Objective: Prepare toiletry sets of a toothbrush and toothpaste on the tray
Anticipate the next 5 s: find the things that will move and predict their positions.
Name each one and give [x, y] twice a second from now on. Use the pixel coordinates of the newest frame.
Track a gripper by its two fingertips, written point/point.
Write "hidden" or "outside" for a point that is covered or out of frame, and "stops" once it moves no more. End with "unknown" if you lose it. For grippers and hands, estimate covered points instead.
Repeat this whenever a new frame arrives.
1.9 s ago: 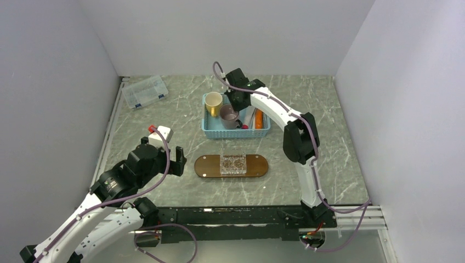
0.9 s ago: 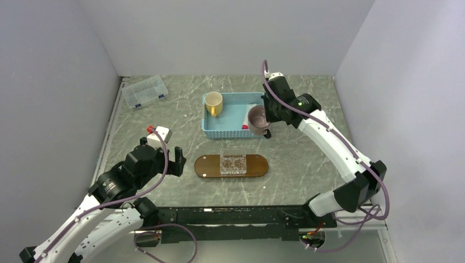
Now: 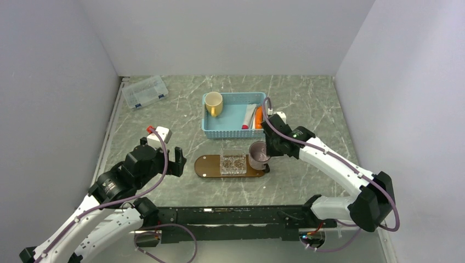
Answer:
robot's left gripper: [164, 152]/[185, 159] [164, 152]/[185, 159] [164, 152]/[185, 159] [164, 152]/[185, 159] [164, 152]/[185, 159] [164, 152]/[185, 159] [165, 152]/[187, 159] [174, 125]/[197, 131] [184, 100]/[205, 103] [194, 98]/[212, 99] [200, 101]/[212, 101]
robot's right gripper: [271, 152]/[271, 152] [269, 155]/[270, 155] [268, 157]/[269, 157] [268, 157]/[268, 157] [268, 157]/[269, 157] [265, 156]/[269, 156] [261, 147]/[271, 147] [264, 137]/[274, 137] [266, 146]/[276, 146] [268, 146]/[278, 146] [269, 150]/[278, 149]

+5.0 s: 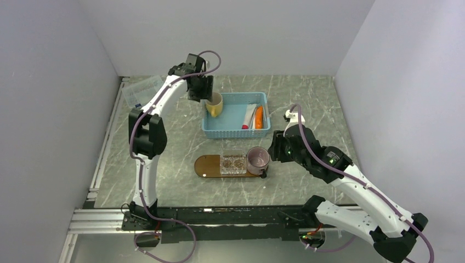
yellow mug: [214, 103] [214, 103] [214, 104] [216, 105] [215, 107] [212, 110] [209, 113] [202, 130] [201, 155] [205, 156] [206, 159]
robot's left gripper: [200, 101]/[212, 101] [203, 102]/[212, 102] [205, 102]/[210, 101] [207, 102]/[211, 102] [211, 104]/[211, 104] [209, 104]/[209, 104] [204, 100]/[204, 100] [194, 125]/[194, 125] [193, 150]/[193, 150] [197, 152]/[197, 152] [198, 154]/[198, 154]

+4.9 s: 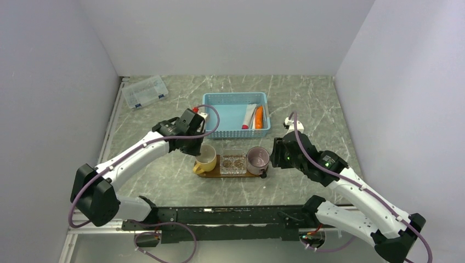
white toothpaste tube with red cap: [248, 116] [248, 116] [248, 116] [248, 116] [248, 116] [248, 116] [248, 116] [248, 116] [248, 116] [247, 116] [249, 104]
robot's left gripper: [198, 153]/[198, 154] [198, 155]/[201, 156] [194, 149]/[207, 153] [185, 133]/[204, 138] [172, 137]/[194, 145] [171, 144]/[192, 152] [173, 143]/[194, 151] [172, 143]/[193, 151] [172, 143]/[193, 151] [172, 143]/[193, 151] [172, 138]/[194, 146]
robot's right gripper: [271, 158]/[280, 157] [271, 158]/[280, 157] [269, 157]/[279, 157] [255, 134]/[266, 133] [245, 113]/[255, 113] [244, 113]/[254, 113] [243, 114]/[252, 114] [244, 113]/[253, 114] [243, 117]/[251, 118] [245, 117]/[247, 117] [249, 106]/[251, 106]

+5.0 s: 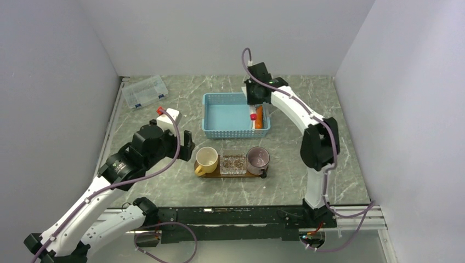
white toothpaste tube with red cap: [249, 102] [236, 113] [235, 128] [231, 146] [226, 157] [224, 157] [223, 155] [222, 155] [220, 145] [221, 139] [224, 142]
robot's left gripper: [172, 137]/[194, 144] [180, 126]/[202, 134] [189, 135]/[209, 142] [201, 141]/[215, 146] [202, 144]/[213, 146] [205, 147]/[210, 148] [208, 148]/[208, 148] [209, 147]/[209, 147] [210, 137]/[210, 137] [217, 131]/[217, 131] [222, 136]/[222, 136]
robot's right gripper: [249, 103]/[251, 103] [235, 112]/[237, 111] [234, 131]/[236, 129] [228, 151]/[230, 148] [222, 160]/[223, 157] [219, 157]/[220, 154] [219, 158]/[220, 154] [217, 161]/[225, 146] [237, 156]/[249, 141] [252, 156]/[269, 146] [257, 159]/[275, 151]

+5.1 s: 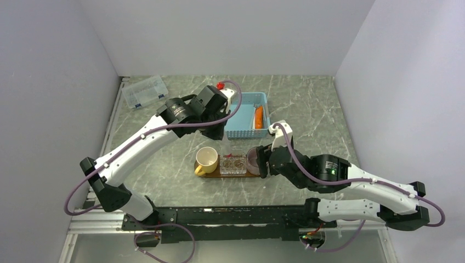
white toothpaste tube with red cap: [225, 142] [225, 143] [224, 145] [223, 150] [224, 152] stops
robot's left gripper: [222, 135]/[222, 135] [224, 135]/[224, 135] [225, 136]/[225, 136] [224, 141]/[224, 141] [226, 142]/[226, 142] [226, 142]/[226, 142] [225, 145]/[225, 145] [225, 146]/[225, 146] [226, 147]/[226, 147] stops

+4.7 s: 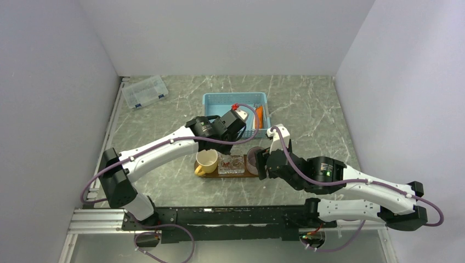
robot's left gripper: [224, 147]/[227, 149] [224, 138]/[234, 144] [217, 122]/[234, 131] [183, 118]/[207, 127] [166, 130]/[190, 137] [167, 134]/[190, 141] stops
robot's right gripper: [257, 163]/[274, 156] [256, 163]/[274, 156] [255, 147]/[274, 142] [246, 126]/[262, 124] [245, 118]/[258, 116] [248, 122]/[263, 120] [251, 123]/[266, 122] [247, 124]/[260, 123] [245, 125]/[258, 124] stops

